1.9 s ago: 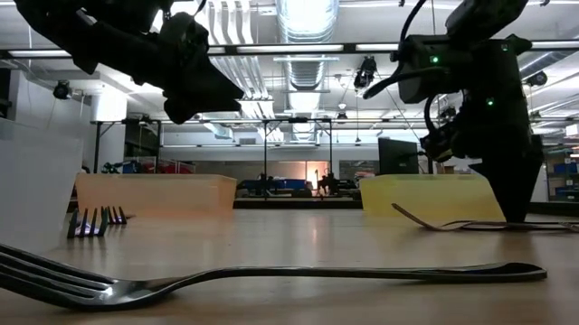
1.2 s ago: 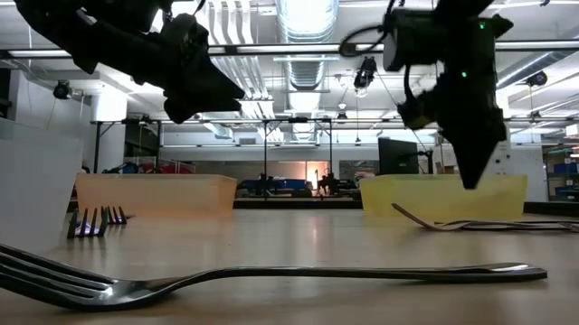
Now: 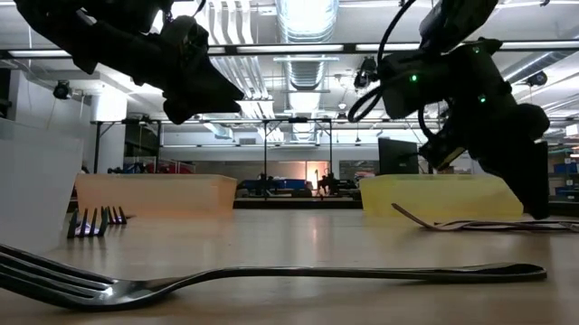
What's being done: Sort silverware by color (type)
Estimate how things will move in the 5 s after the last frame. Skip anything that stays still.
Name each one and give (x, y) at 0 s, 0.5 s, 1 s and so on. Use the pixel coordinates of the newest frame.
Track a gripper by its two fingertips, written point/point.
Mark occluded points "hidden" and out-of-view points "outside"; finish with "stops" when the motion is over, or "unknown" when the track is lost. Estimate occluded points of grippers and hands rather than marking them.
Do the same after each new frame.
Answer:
dark metal fork: (503, 223) (503, 223) (502, 223) (501, 222) (499, 222) (495, 221) (494, 221) (493, 221) (491, 221) (469, 218) (396, 191)
robot's right gripper: (550, 217)/(548, 216) (544, 214)/(543, 214) (552, 213)/(550, 212) (558, 229)/(556, 227) (522, 232)/(521, 232) (471, 242)/(472, 242) (485, 241)/(485, 241) (513, 224)/(514, 224) (547, 228)/(546, 227) (527, 228)/(527, 228) (392, 198)/(392, 198)

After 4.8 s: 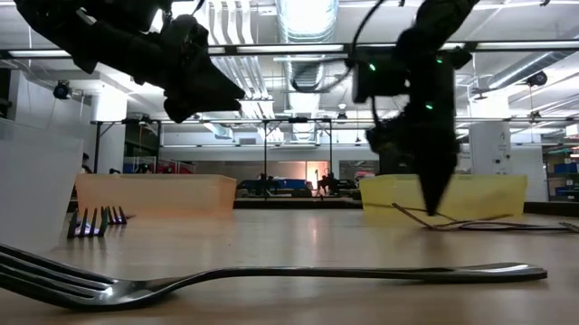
dark metal fork: (439, 214) (331, 158) (291, 125) (268, 97) (264, 92) (265, 93) (266, 93) (239, 120) (206, 154) (172, 188) hidden
robot's left gripper: (240, 106)/(242, 96) (228, 108)/(235, 102) (228, 72)/(234, 65) (231, 68)/(237, 60) (240, 73)/(253, 62) (245, 58)/(256, 49) (252, 51)/(252, 51) (239, 66)/(239, 66) (208, 122)/(208, 122) (188, 161)/(188, 162) (190, 147)/(192, 151)
robot's right gripper: (429, 214)/(429, 214) (329, 165)/(329, 165) (283, 112)/(283, 112) (267, 101)/(268, 101) (265, 98)/(265, 98) (265, 98)/(265, 98) (266, 96)/(266, 96) (268, 99)/(275, 97) (294, 119)/(302, 117) (317, 135)/(324, 132) (364, 140)/(370, 137)

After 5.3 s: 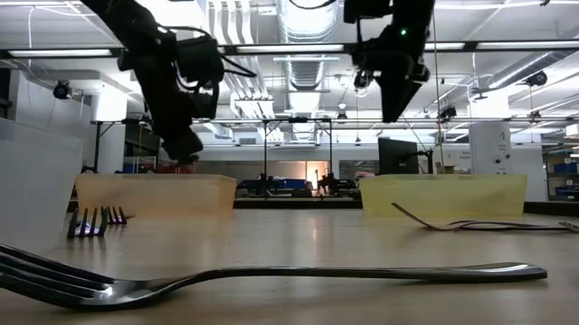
iridescent purple-blue fork: (465, 222) (465, 222) (465, 222) (465, 222) (465, 222) (456, 221) (432, 201) (333, 117) (264, 77) (229, 74) (227, 72)
robot's left gripper: (183, 158)/(185, 162) (206, 151)/(209, 153) (243, 82)/(242, 77) (242, 46)/(241, 38) (240, 26)/(237, 15) (240, 16)/(236, 6) outside (186, 60)/(188, 53) (197, 51)/(200, 40) (207, 48)/(215, 34) (212, 38)/(215, 35)
robot's right gripper: (389, 122)/(394, 121) (415, 98)/(423, 100) (482, 124)/(483, 130) (510, 197)/(502, 196) (488, 226)/(483, 222) (471, 229)/(470, 229) (424, 206)/(424, 206) (334, 120)/(334, 120) (259, 74)/(259, 74) (230, 77)/(230, 77) (229, 73)/(229, 73)

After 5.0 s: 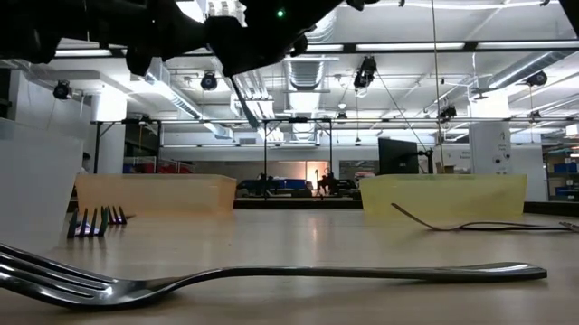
iridescent purple-blue fork: (227, 72) (235, 65) (187, 38) (138, 10) hidden hidden hidden hidden hidden hidden hidden
robot's left gripper: (212, 38)/(215, 35) (212, 31)/(212, 31) (187, 37)/(187, 37) outside outside outside outside outside outside outside outside
robot's right gripper: (229, 73)/(229, 73) (229, 76)/(234, 75) (286, 72)/(293, 73) (349, 68)/(347, 67) (370, 76)/(368, 74) (397, 78)/(391, 74) (417, 78)/(410, 76) (431, 61)/(424, 61) (505, 119)/(493, 121) (493, 200)/(482, 200) (472, 217)/(463, 217)

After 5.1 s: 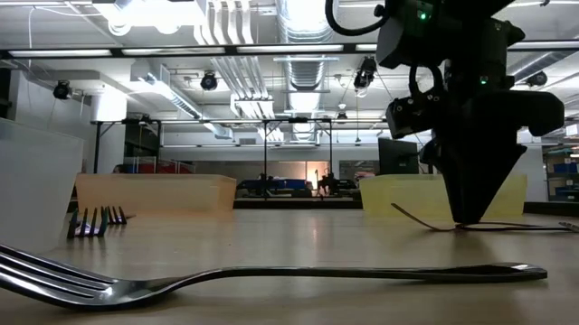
iridescent blue-green fork: (479, 224) (477, 222) (467, 222) (407, 205) (396, 201) (366, 188) (344, 132) (335, 71) (332, 57) (329, 47) (337, 51)
dark slender fork: (541, 229) (540, 228) (535, 228) (514, 233) (511, 233) stops
robot's left gripper: outside outside outside outside outside outside outside outside (261, 10)/outside (267, 18)/(297, 8) (281, 14)/(282, 13)
robot's right gripper: (471, 222)/(462, 221) (460, 233)/(454, 234) (449, 232)/(448, 232) (371, 201)/(371, 201) (368, 199)/(368, 199) (338, 181)/(338, 181) (321, 118)/(321, 118) (318, 60)/(318, 60) (313, 33)/(313, 34) stops

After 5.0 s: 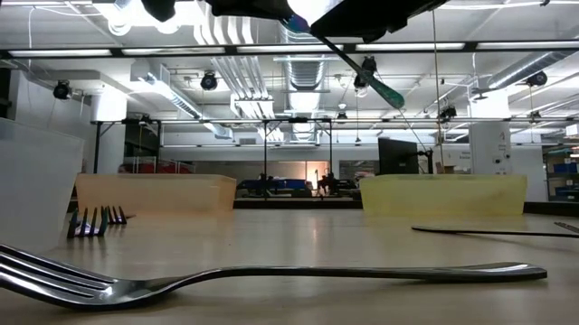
iridescent blue-green fork: (337, 51) (330, 45) (291, 56) hidden hidden hidden hidden hidden hidden hidden hidden
white plastic bin: (36, 187) (36, 187) (36, 187) (36, 187) (36, 187) (36, 187) (36, 187) hidden (46, 185) (49, 187) (52, 188)
robot's left gripper: (281, 14)/(282, 13) outside (280, 0)/(280, 0) outside outside outside outside outside outside outside outside
robot's right gripper: (313, 33)/(313, 33) (315, 31)/(315, 31) (370, 38)/(366, 50) (402, 76)/(398, 84) (401, 93)/(398, 99) (401, 93)/(398, 99) (400, 93)/(397, 99) (400, 93)/(397, 99) (393, 96)/(392, 101) stops

